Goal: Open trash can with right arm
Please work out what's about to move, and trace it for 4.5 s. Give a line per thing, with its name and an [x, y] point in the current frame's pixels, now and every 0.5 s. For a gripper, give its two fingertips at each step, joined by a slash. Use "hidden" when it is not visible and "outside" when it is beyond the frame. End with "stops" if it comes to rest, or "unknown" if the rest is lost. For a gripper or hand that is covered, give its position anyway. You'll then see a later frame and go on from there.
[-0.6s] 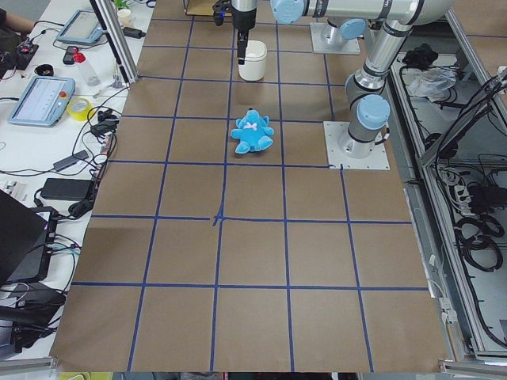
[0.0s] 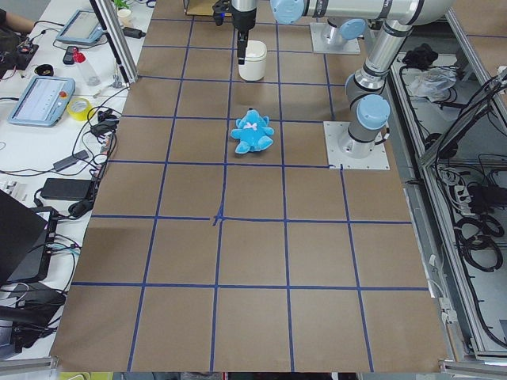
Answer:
right gripper: [247, 20]/[247, 18] [250, 23]/[250, 21] [253, 27]/[253, 25] [254, 33]/[254, 32] [255, 40]/[255, 38] [257, 46]/[257, 44] [255, 41]/[255, 39] [253, 36]/[253, 34] [249, 27]/[249, 26] [245, 21]/[245, 19]

